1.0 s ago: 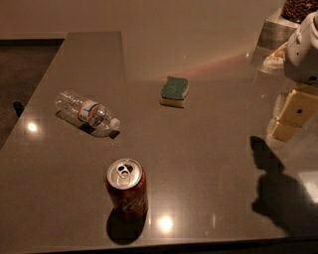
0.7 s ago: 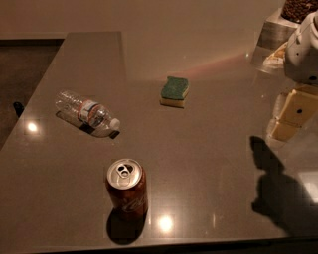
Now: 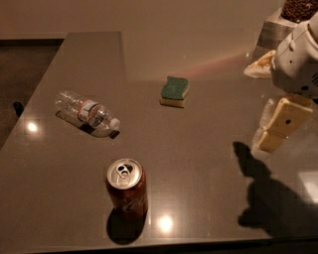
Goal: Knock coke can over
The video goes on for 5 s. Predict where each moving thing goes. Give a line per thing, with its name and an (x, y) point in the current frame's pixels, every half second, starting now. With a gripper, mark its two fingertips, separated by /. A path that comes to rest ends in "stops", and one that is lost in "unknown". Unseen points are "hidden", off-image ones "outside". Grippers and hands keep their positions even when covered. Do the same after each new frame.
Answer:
red coke can: (127, 190) (127, 190) (127, 190) (127, 190) (127, 188) (126, 187) (126, 185) (147, 164) (168, 143) (191, 130) (200, 133)
robot gripper: (245, 73)/(258, 155) (208, 88)/(226, 181) (167, 109)/(187, 206) (146, 123)/(168, 221) (131, 136)/(152, 221) (121, 148)/(137, 214) (110, 160)/(121, 207) (132, 141)/(142, 182) (155, 122)/(162, 157) (176, 110)/(186, 144) (184, 117)/(195, 149)

